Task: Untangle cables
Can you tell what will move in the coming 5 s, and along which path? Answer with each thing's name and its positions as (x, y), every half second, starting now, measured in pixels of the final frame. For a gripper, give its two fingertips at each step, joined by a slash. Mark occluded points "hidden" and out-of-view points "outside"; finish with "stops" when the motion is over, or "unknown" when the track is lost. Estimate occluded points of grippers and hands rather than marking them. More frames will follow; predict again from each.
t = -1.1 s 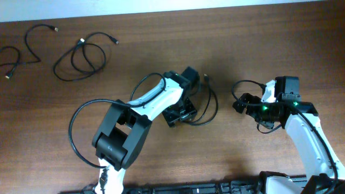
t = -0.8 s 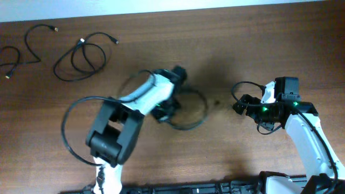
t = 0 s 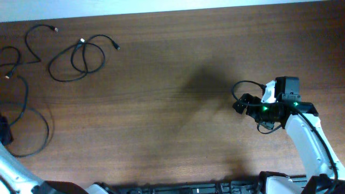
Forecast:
black coiled cable: (23, 124) (33, 119) (36, 113) (35, 113) stops
robot's left gripper: (3, 131)/(3, 131) (43, 148)/(35, 127) (39, 132)/(39, 132) (48, 73)/(64, 51) (54, 89)/(87, 71) (32, 166)/(66, 145) outside outside (80, 118)/(104, 110) (83, 119)/(109, 112) (83, 119)/(110, 112)
robot's right gripper: (234, 106)/(254, 117) (234, 105)/(254, 117) (235, 103)/(254, 115) (237, 99)/(258, 108) (249, 121)/(278, 116) (244, 124)/(272, 115) (241, 125)/(269, 116) (241, 126)/(269, 116) (243, 127)/(270, 118) (242, 128)/(270, 120) (243, 109)/(273, 100)

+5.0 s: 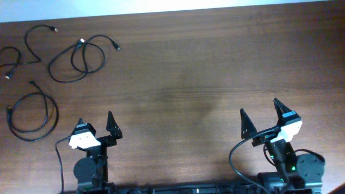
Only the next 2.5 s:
robot's right gripper: (242, 109)/(272, 99) (238, 108)/(265, 101) (248, 104)/(277, 103) stops

